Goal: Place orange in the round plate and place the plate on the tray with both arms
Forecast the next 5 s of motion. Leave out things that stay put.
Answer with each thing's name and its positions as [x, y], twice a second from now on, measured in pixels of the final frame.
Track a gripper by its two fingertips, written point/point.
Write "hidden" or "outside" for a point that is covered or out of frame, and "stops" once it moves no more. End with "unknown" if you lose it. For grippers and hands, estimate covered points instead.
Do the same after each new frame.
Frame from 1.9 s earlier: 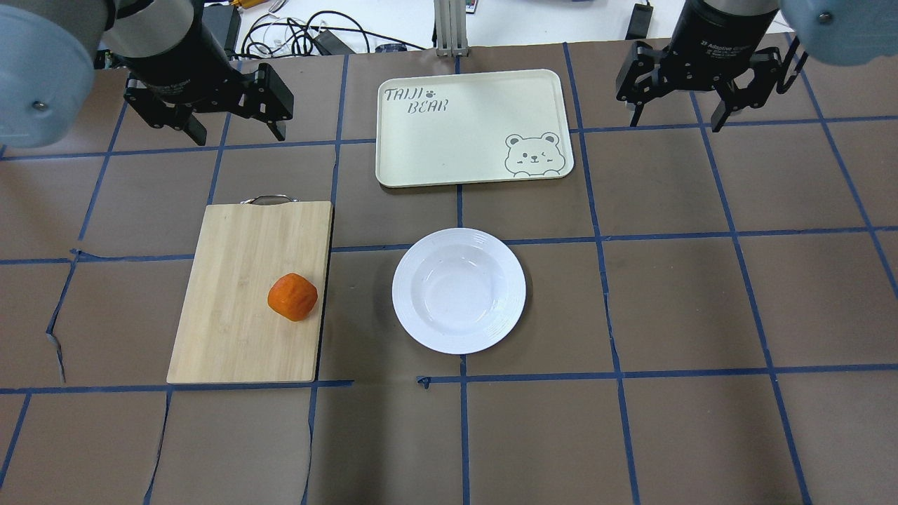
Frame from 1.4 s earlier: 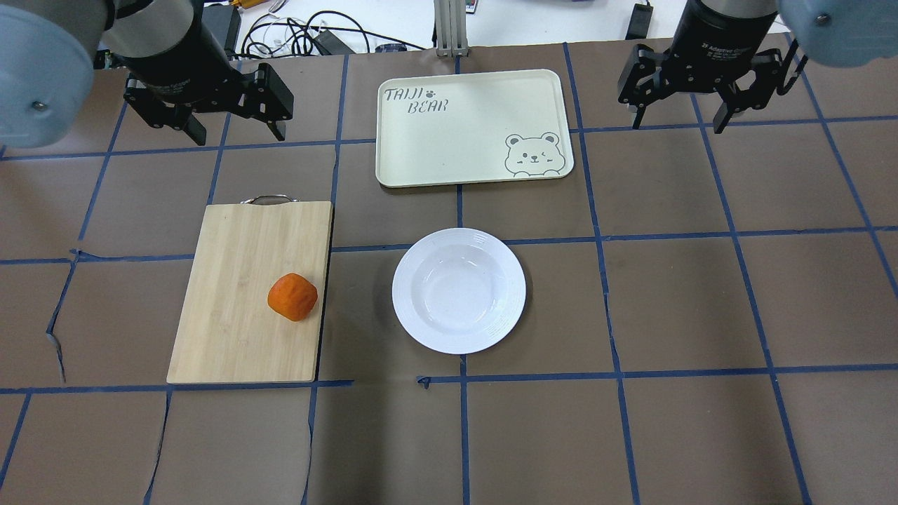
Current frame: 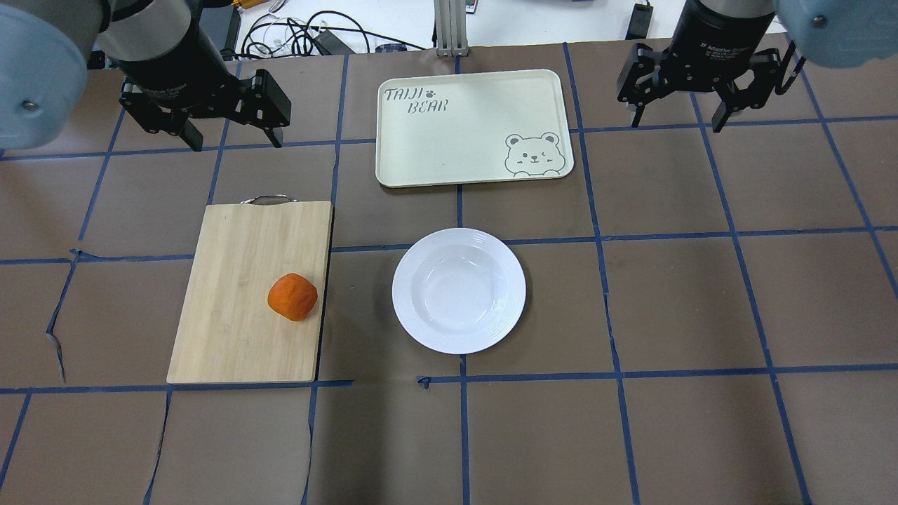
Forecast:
orange: [292, 296] [292, 296] [292, 296] [292, 296] [290, 297] [302, 288] [355, 282] [399, 288] [452, 287] [448, 264] [449, 262]
robot's left gripper: [202, 145]/[276, 142] [214, 182]/[281, 194] [243, 256]/[290, 283] [259, 276]/[297, 306] [270, 281]/[304, 308] [277, 279]/[305, 300] [331, 273]/[367, 285] [411, 299]/[452, 301] [433, 299]/[473, 298] [414, 268]/[469, 263] [342, 211]/[404, 204]
robot's right gripper: [637, 122]/[711, 127] [637, 124]/[711, 128] [636, 124]/[710, 128] [635, 128]/[708, 132] [634, 126]/[706, 130] [633, 128]/[705, 132] [632, 128]/[704, 133] [632, 129]/[704, 134] [631, 136]/[702, 141] [636, 136]/[707, 140] [627, 152]/[695, 157]

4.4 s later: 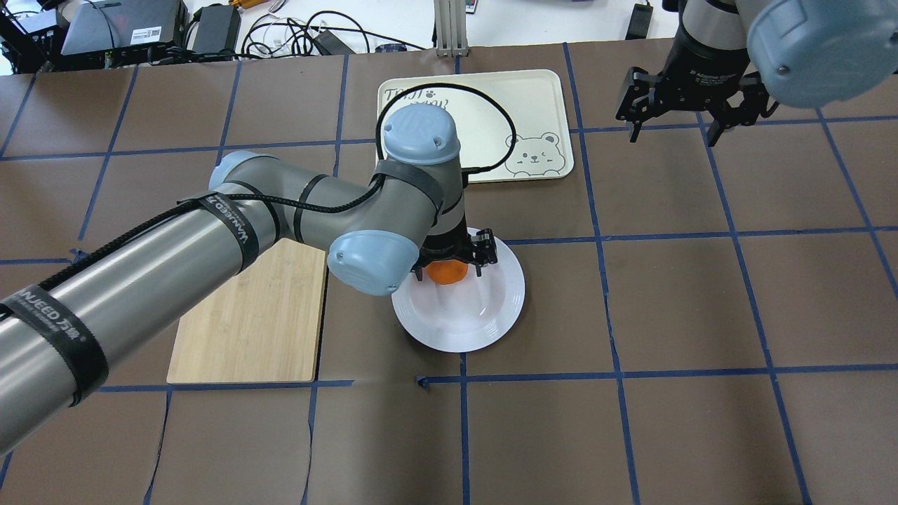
orange: [448, 264] [449, 263] [449, 262] [449, 262] [449, 262] [449, 262] [449, 262] [448, 263] [441, 266] [431, 265] [429, 249]
white round plate: [457, 289] [457, 289] [457, 289] [457, 289] [457, 289] [457, 289] [457, 289] [456, 290] [448, 290] [446, 275] [444, 251]
robot's left gripper: [423, 275]/[476, 272] [360, 225]/[419, 218] [289, 162]/[362, 155] [253, 134]/[328, 131] [224, 124]/[298, 117] [223, 122]/[296, 115] [219, 124]/[293, 119] stops
robot's right gripper: [635, 137]/[706, 141] [632, 146]/[701, 150] [589, 181]/[648, 190] [553, 227]/[603, 233] [524, 257]/[567, 259] [503, 265]/[537, 265] [493, 274]/[527, 274] [481, 281]/[514, 282] [486, 282]/[499, 283] [490, 275]/[493, 275] [484, 247]/[487, 248]

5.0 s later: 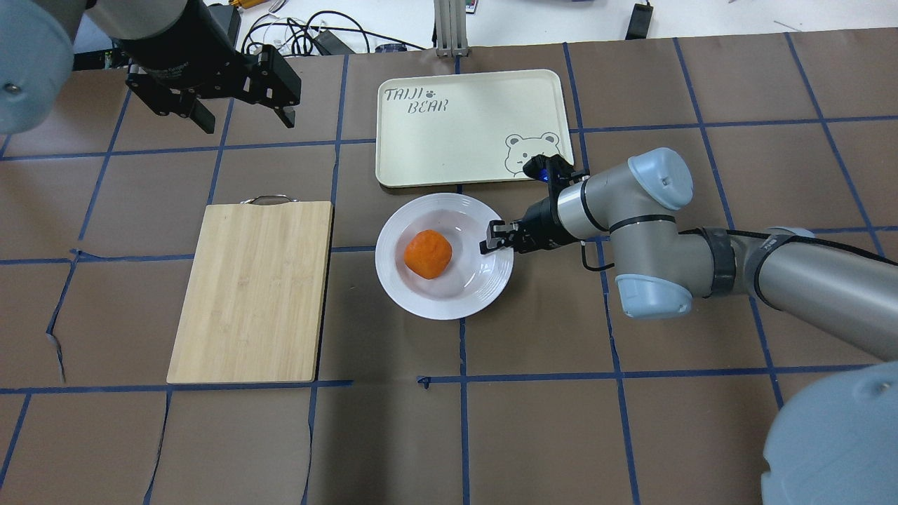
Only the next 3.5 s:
orange: [428, 254] [435, 200] [441, 151] [443, 121] stops
white round plate: [443, 255] [452, 205] [458, 158] [460, 126] stops
robot's right gripper: [484, 251]/[487, 251] [493, 196]/[496, 197] [494, 143]/[497, 144] [494, 127]/[496, 128] [493, 124]/[504, 130] [505, 92]/[542, 111] [548, 91]/[596, 108] [588, 106]/[647, 119]

